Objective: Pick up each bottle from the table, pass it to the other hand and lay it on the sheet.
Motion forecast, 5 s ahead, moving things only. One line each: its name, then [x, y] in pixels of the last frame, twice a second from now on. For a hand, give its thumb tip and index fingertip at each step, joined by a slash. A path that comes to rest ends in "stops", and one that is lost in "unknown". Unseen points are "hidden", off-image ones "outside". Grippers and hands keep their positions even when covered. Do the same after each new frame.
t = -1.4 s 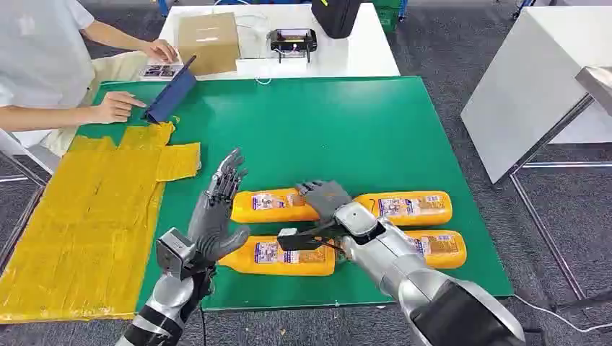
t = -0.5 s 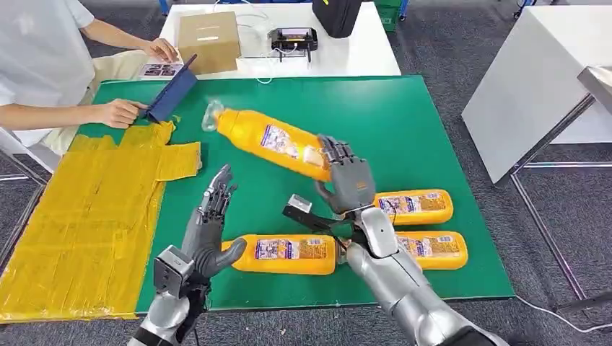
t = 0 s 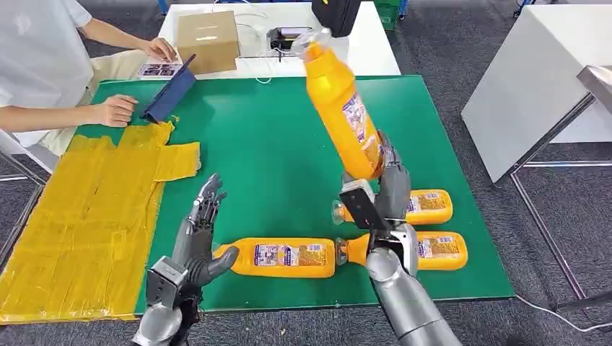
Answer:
orange plastic bottle: [344, 110] [275, 159] [205, 208] [183, 210] [193, 182] [204, 153] [181, 163] [164, 182] [166, 194] [164, 199] [82, 105]
left robot hand: [235, 249]/[216, 175] [227, 249]/[211, 176] [219, 249]/[206, 176] [217, 232]/[204, 165] [218, 204]/[206, 146] [220, 176]/[207, 127] [196, 181]/[181, 144] [180, 194]/[166, 162] [193, 201]/[185, 161] [215, 189]/[192, 128] [228, 179]/[184, 122]
right robot hand: [348, 176]/[379, 134] [303, 214]/[320, 166] [257, 253]/[261, 199] [245, 265]/[248, 206] [254, 259]/[267, 195] [263, 253]/[285, 185] [265, 248]/[287, 179] [272, 247]/[282, 182] [287, 255]/[280, 198] [288, 259]/[281, 205] [290, 272]/[274, 218]
human hand on the left: [128, 98]/[138, 102] [134, 85]/[142, 89] [139, 72]/[147, 75] [142, 67]/[149, 70] [142, 67]/[150, 70] [142, 67]/[150, 70] [143, 67]/[151, 70] [145, 67]/[153, 70] [148, 66]/[159, 67] [153, 162]/[145, 187] [98, 120]/[111, 135]
human hand on the right: [162, 58]/[171, 61] [165, 56]/[174, 57] [169, 53]/[177, 52] [164, 54]/[172, 53] [154, 57]/[161, 56] [144, 60]/[150, 59] [142, 58]/[147, 60] stops

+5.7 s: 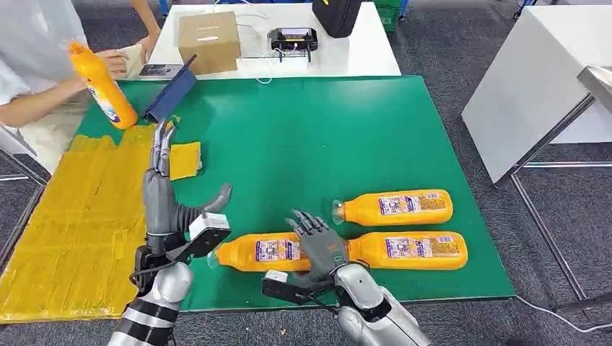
orange plastic bottle: [277, 251] [271, 235] [271, 230] [288, 197] [303, 174] [295, 175] [246, 210] [225, 228] [219, 217] [206, 188] [178, 188]
left robot hand: [229, 186]/[174, 126] [244, 192]/[190, 129] [248, 197]/[193, 132] [242, 206]/[190, 144] [239, 219]/[214, 154] [236, 236]/[242, 171] [229, 246]/[235, 185] [227, 248]/[246, 181] [229, 235]/[238, 186] [229, 205]/[212, 162] [205, 202]/[192, 164]
right robot hand: [293, 272]/[287, 220] [296, 260]/[290, 210] [296, 257]/[288, 215] [308, 237]/[320, 187] [316, 223]/[343, 171] [306, 225]/[334, 173] [271, 254]/[283, 199] [254, 270]/[258, 215] [269, 266]/[279, 204] [305, 254]/[331, 173] [324, 238]/[365, 153]
human hand on the left: [113, 55]/[127, 54] [144, 70]/[156, 74] [149, 72]/[168, 73] [147, 68]/[164, 69] stops

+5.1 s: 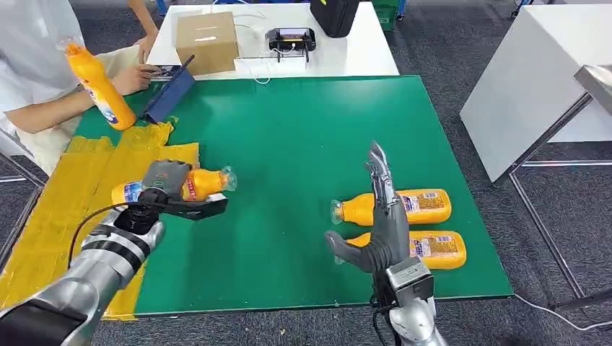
orange plastic bottle: [172, 189] [151, 201] [165, 201] [167, 203] [168, 205] [168, 205] [117, 172] [44, 120] [53, 108] [62, 96] [67, 89]
orange plastic bottle: [395, 208] [395, 208] [395, 208] [395, 208] [395, 208] [395, 207] [395, 205] [396, 203] [397, 200] [399, 196] [387, 181]
left robot hand: [199, 203]/[188, 165] [185, 206]/[176, 173] [203, 196]/[191, 146] [202, 197]/[172, 138] [213, 203]/[177, 135] [233, 214]/[206, 137] [237, 219]/[211, 142] [235, 222]/[209, 147] [238, 218]/[213, 145] [241, 214]/[217, 142] [243, 215]/[219, 142]
right robot hand: [327, 234]/[371, 150] [331, 221]/[384, 143] [331, 220]/[380, 149] [363, 211]/[380, 156] [389, 201]/[385, 156] [394, 196]/[383, 155] [381, 197]/[365, 157] [379, 197]/[366, 153] [390, 203]/[383, 164] [400, 209]/[401, 176] [396, 204]/[403, 169]
human hand on the left: [145, 67]/[161, 69] [145, 67]/[157, 70] [141, 65]/[149, 69] [144, 65]/[158, 68] [147, 65]/[164, 66] [149, 112]/[156, 120] [121, 161]/[111, 183] [85, 122]/[80, 144] [109, 101]/[111, 116] [134, 80]/[143, 87] [148, 67]/[159, 69]

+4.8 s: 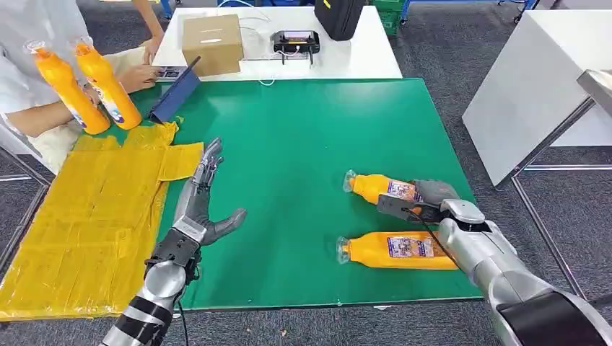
orange plastic bottle: [400, 194] [368, 161] [407, 129] [295, 166] [229, 199] [224, 201] [229, 200] [234, 192] [199, 192] [157, 202] [146, 208]
left robot hand: [243, 212]/[219, 141] [244, 219]/[218, 145] [242, 222]/[221, 144] [240, 227]/[243, 143] [245, 232]/[246, 140] [249, 229]/[242, 144] [255, 224]/[243, 156] [263, 214]/[228, 160] [234, 205]/[207, 162] [200, 210]/[186, 172] [200, 215]/[182, 173]
right robot hand: [406, 212]/[411, 183] [381, 191]/[390, 149] [382, 164]/[437, 139] [283, 208]/[321, 171] [240, 245]/[256, 186] [237, 249]/[251, 191] [242, 250]/[259, 190] [255, 251]/[276, 183] [293, 238]/[317, 168] [323, 234]/[337, 168] [355, 249]/[359, 190]
human hand on the left: [149, 68]/[162, 70] [145, 65]/[156, 68] [145, 63]/[158, 66] [143, 63]/[153, 67] [144, 63]/[153, 66] [144, 63]/[154, 67] [145, 64]/[156, 67] [146, 64]/[157, 67] [145, 65]/[155, 68] [147, 66]/[158, 68] [142, 102]/[148, 110]

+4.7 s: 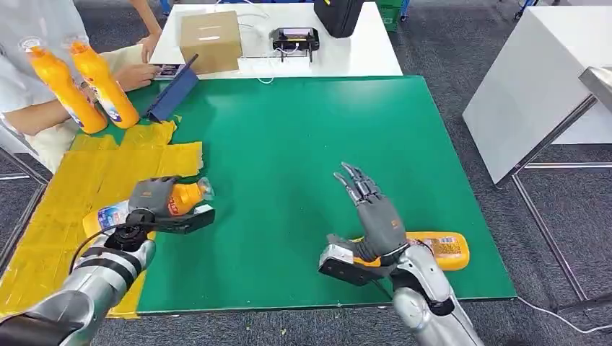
orange plastic bottle: [146, 207] [145, 209] [144, 210] [140, 172] [136, 123] [132, 75] [127, 60] stops
orange plastic bottle: [404, 250] [411, 251] [417, 252] [416, 244] [414, 233] [412, 222] [384, 195] [351, 170] [285, 192] [236, 214] [228, 216]
left robot hand: [191, 216]/[179, 178] [206, 215]/[184, 170] [222, 213]/[190, 161] [231, 212]/[197, 157] [240, 211]/[203, 154] [248, 210]/[210, 152] [253, 229]/[217, 166] [260, 243]/[235, 169] [258, 238]/[236, 160] [254, 233]/[232, 155] [253, 236]/[236, 169]
right robot hand: [329, 238]/[335, 174] [372, 256]/[375, 201] [414, 274]/[415, 229] [421, 268]/[422, 227] [419, 257]/[422, 218] [417, 246]/[422, 209] [396, 228]/[406, 184] [351, 207]/[376, 159] [293, 229]/[309, 179] [251, 251]/[256, 199] [244, 254]/[248, 201]
human hand on the left: [148, 66]/[161, 68] [138, 126]/[140, 137] [127, 187]/[120, 207] [120, 167]/[116, 185] [113, 128]/[116, 141] [107, 89]/[117, 97] [114, 64]/[126, 73] [119, 64]/[133, 70] stops

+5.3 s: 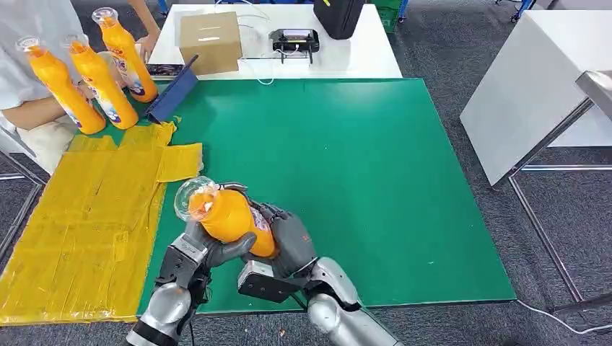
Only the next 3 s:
orange plastic bottle: [229, 217] [226, 207] [184, 183] [160, 193] [165, 192] stops
left robot hand: [254, 236]/[245, 188] [260, 227]/[239, 178] [218, 197]/[216, 157] [198, 210]/[192, 168] [204, 205]/[194, 157] [209, 221]/[194, 162] [207, 259]/[194, 192]
right robot hand: [245, 256]/[251, 203] [252, 264]/[272, 192] [338, 227]/[388, 167] [347, 228]/[398, 163] [354, 233]/[400, 166] [353, 246]/[404, 188] [362, 263]/[407, 210]
human hand on the left: [120, 65]/[134, 71] [120, 65]/[134, 71] [120, 65]/[134, 71] [120, 65]/[134, 71] [120, 65]/[133, 71] [82, 56]/[91, 53] [26, 43]/[29, 26]

